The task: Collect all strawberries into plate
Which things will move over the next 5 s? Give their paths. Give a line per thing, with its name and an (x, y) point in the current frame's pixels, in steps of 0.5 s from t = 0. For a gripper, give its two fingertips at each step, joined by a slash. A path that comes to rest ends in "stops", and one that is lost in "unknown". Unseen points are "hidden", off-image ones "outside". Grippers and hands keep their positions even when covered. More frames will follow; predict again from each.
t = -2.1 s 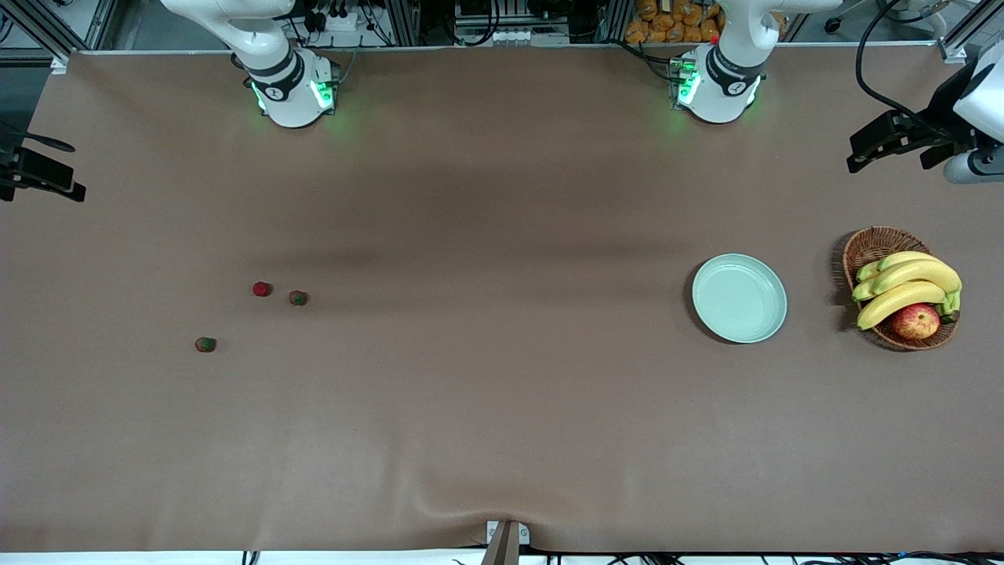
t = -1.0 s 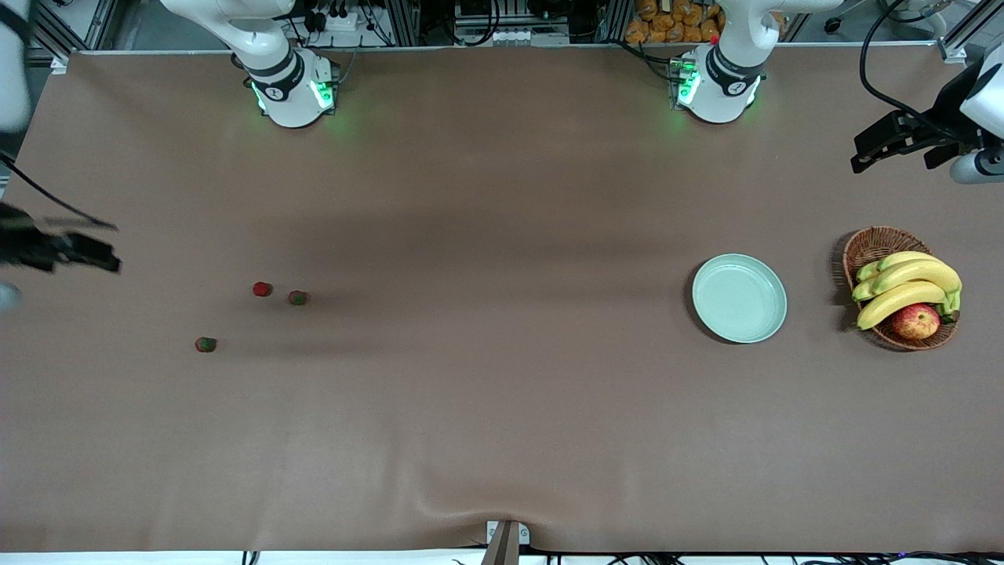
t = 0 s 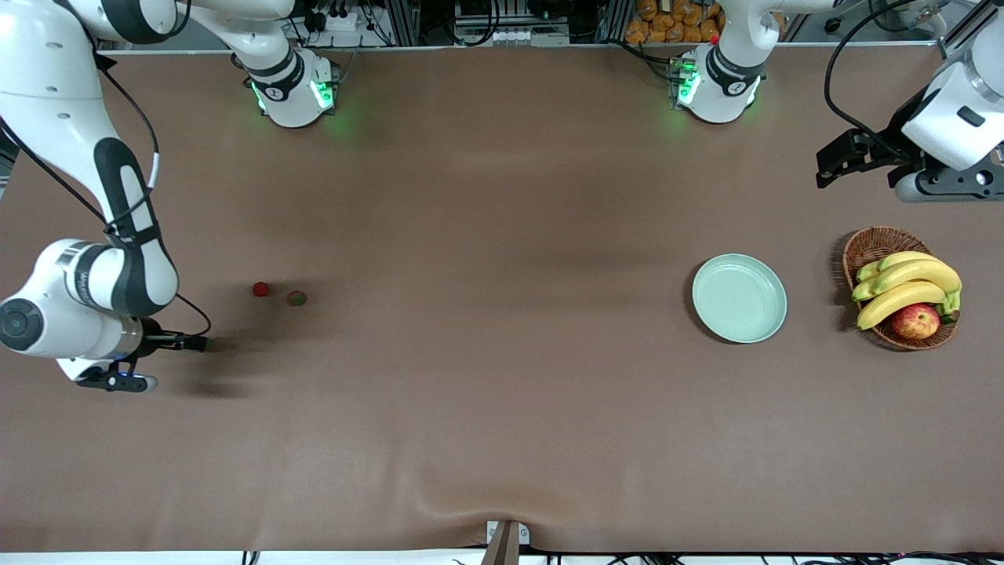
dark strawberry with green top: (206, 344) (206, 344) (207, 346) (215, 356) hidden hidden hidden hidden (543, 259) hidden hidden
robot's left gripper: (821, 183)/(887, 182) (818, 187)/(883, 186) (816, 187)/(881, 186) (814, 187)/(879, 186) (813, 187)/(878, 186) (791, 199)/(854, 199) (740, 226)/(796, 223) (675, 248)/(725, 242) (636, 266)/(682, 257) (555, 266)/(596, 253) (530, 275)/(566, 257)
robot's right gripper: (160, 339)/(201, 343) (174, 344)/(212, 348) (190, 343)/(213, 346) (211, 367)/(227, 368) (347, 360)/(362, 362) (500, 290)/(515, 291) (549, 275)/(564, 276) (556, 275)/(584, 276) (506, 303)/(542, 311) (338, 311)/(378, 327) (258, 310)/(298, 321)

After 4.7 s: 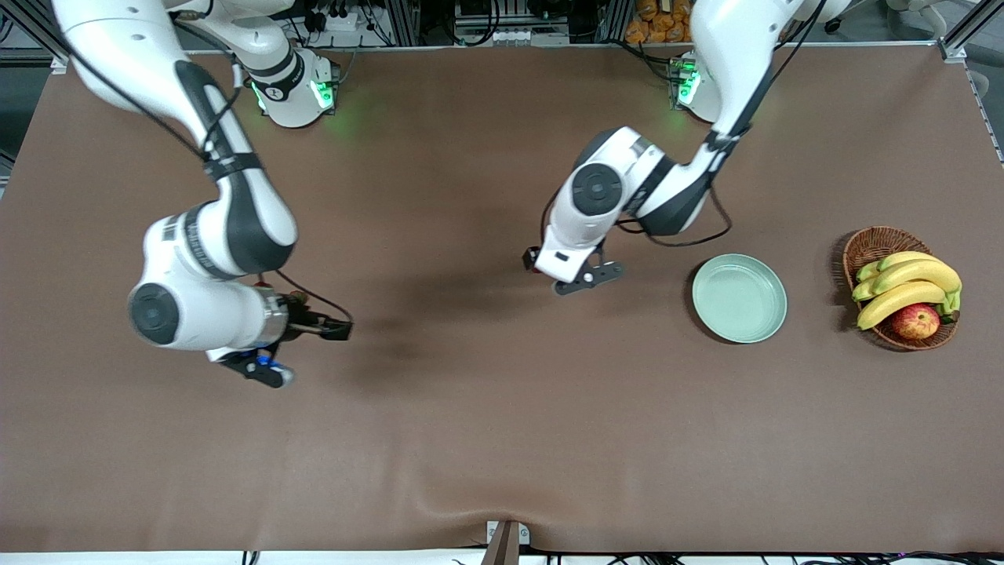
dark strawberry with green top: (298, 297) (298, 297) (298, 297) (298, 297) hidden hidden hidden hidden hidden hidden (551, 292)
robot's left gripper: (537, 267)/(577, 253) (524, 276)/(558, 256) (527, 273)/(552, 256) (536, 271)/(547, 263) (591, 294)/(603, 285) (682, 301)/(697, 295) (740, 308)/(756, 304) (723, 312)/(767, 303) (672, 302)/(714, 286) (610, 298)/(648, 276) (539, 307)/(571, 282)
robot's right gripper: (307, 312)/(346, 327) (248, 307)/(288, 317) (258, 309)/(297, 317) (271, 298)/(307, 305) (289, 290)/(304, 293) (324, 312)/(337, 314) (452, 298)/(466, 300) (540, 265)/(553, 267) (536, 285)/(560, 290) (443, 301)/(478, 317) (276, 306)/(315, 320)

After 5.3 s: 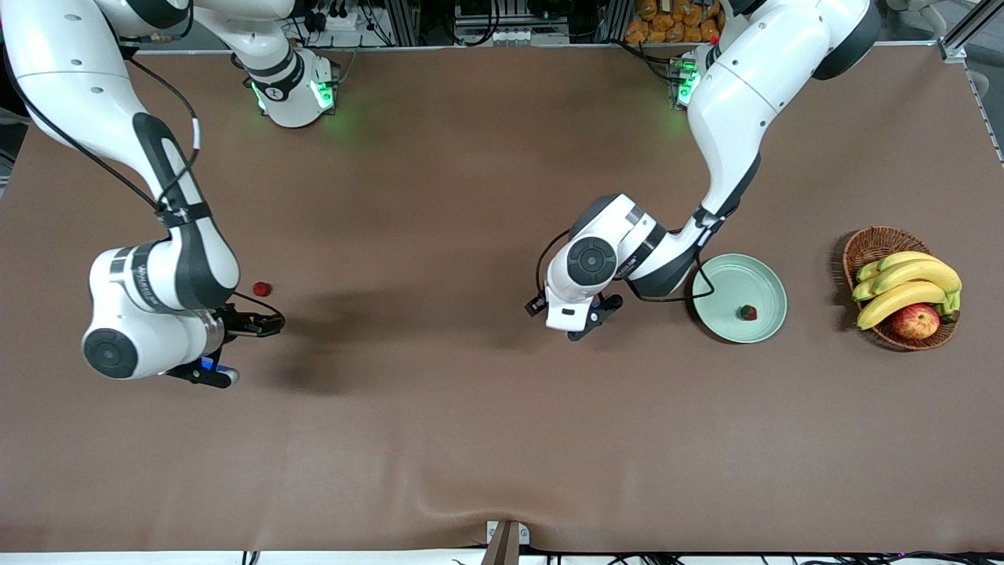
red strawberry: (262, 289) (262, 289) (262, 289) (262, 289) hidden hidden hidden hidden (543, 292) (543, 292) hidden
robot's left gripper: (538, 306)/(567, 283) (543, 301)/(563, 285) (554, 304)/(565, 295) (618, 298)/(632, 291) (688, 286)/(703, 281) (723, 293)/(738, 289) (703, 296)/(735, 290) (649, 288)/(693, 276) (588, 281)/(629, 266) (553, 286)/(592, 268) (525, 297)/(560, 278)
robot's right gripper: (233, 308)/(275, 317) (219, 312)/(261, 313) (227, 302)/(267, 301) (241, 291)/(268, 290) (258, 291)/(271, 291) (352, 310)/(364, 311) (496, 277)/(508, 280) (536, 282)/(548, 287) (509, 294)/(539, 309) (387, 318)/(424, 338) (235, 285)/(282, 297)

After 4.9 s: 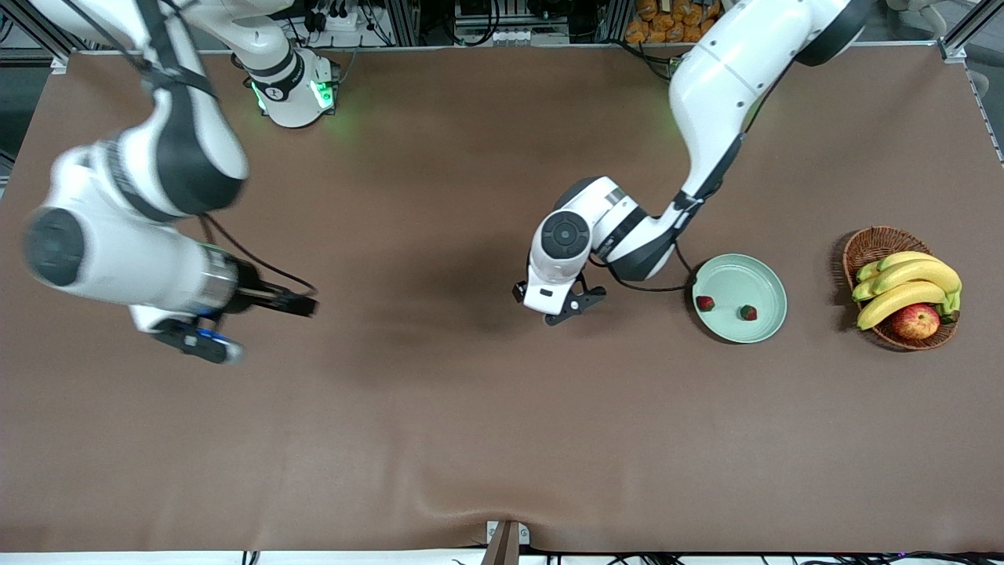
robot's left gripper: (528, 295)/(564, 276) (531, 295)/(553, 283) (536, 296)/(548, 290) (593, 315)/(607, 308) (677, 307)/(692, 301) (737, 302)/(753, 298) (725, 305)/(758, 298) (739, 290)/(796, 285) (777, 265)/(843, 258) (804, 230)/(871, 222) (833, 192)/(902, 185)
robot's right gripper: (266, 291)/(311, 306) (132, 270)/(188, 272) (74, 251)/(132, 254) (39, 247)/(99, 246) (34, 241)/(94, 244) (37, 236)/(100, 240) (43, 236)/(105, 240) (49, 239)/(111, 241) (39, 232)/(104, 234) (35, 214)/(98, 214) (32, 206)/(95, 207)

